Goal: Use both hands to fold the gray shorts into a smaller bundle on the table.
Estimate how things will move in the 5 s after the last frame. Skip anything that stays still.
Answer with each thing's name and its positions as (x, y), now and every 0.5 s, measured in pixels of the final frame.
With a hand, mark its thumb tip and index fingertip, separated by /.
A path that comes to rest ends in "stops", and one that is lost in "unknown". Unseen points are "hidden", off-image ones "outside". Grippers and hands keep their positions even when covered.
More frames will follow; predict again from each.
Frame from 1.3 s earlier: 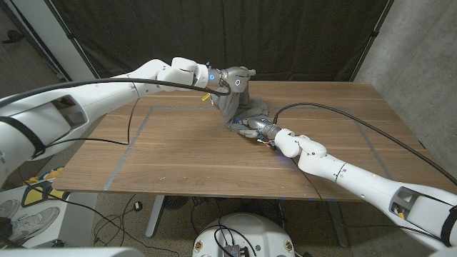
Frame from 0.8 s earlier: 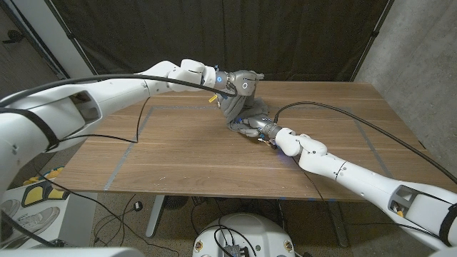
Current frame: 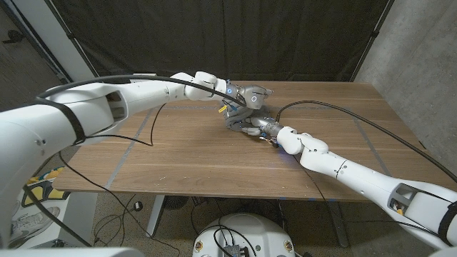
left robot hand: (261, 109)/(265, 106) (264, 112)/(268, 109) (266, 111)/(273, 102) (265, 110)/(272, 97) (256, 108)/(267, 91) (247, 103)/(258, 85) (232, 94)/(244, 77) (221, 86)/(229, 70) (214, 83)/(216, 67) (207, 82)/(205, 67) (199, 82)/(194, 72)
right robot hand: (242, 129)/(236, 121) (243, 129)/(237, 121) (243, 130)/(237, 121) (244, 129)/(238, 121) (247, 127)/(242, 120) (251, 125)/(248, 118) (253, 122)/(252, 115) (256, 115)/(253, 108) (260, 108)/(256, 102) (265, 103)/(260, 97) (269, 105)/(265, 95)

